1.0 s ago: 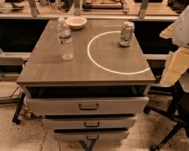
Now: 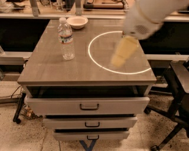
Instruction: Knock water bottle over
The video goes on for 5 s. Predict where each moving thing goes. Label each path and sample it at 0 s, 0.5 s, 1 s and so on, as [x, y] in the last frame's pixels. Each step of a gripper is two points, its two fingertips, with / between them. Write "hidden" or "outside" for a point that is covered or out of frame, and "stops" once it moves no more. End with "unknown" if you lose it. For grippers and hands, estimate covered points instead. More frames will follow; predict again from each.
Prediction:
clear plastic water bottle: [65, 40] [65, 40] [65, 40] [65, 40] [65, 40] [65, 40] [64, 40] [64, 40] [66, 37] [72, 24] [80, 24]
robot gripper with yellow fingers: [114, 67]/[119, 25] [89, 58]/[98, 24] [87, 58]/[97, 26] [72, 53]/[82, 28] [61, 48]/[72, 30] [52, 46]/[64, 30] [49, 44]/[61, 31] [51, 41]/[61, 31] [57, 36]/[64, 29] [62, 25]/[70, 17] [69, 27]/[76, 19]

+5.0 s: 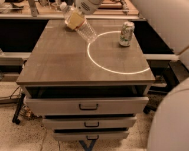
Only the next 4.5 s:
clear plastic water bottle: [80, 24] [75, 35] [63, 43] [56, 48] [57, 51] [59, 54] [60, 56] [61, 57] stops
robot gripper with yellow fingers: [69, 27]/[76, 19] [66, 39]/[72, 30] [54, 47]/[60, 38] [47, 52]/[53, 42] [46, 58]/[51, 47] [47, 62]/[51, 51] [50, 63]/[53, 51] [55, 61]/[57, 49] [63, 55]/[65, 44] [73, 50]/[74, 40]

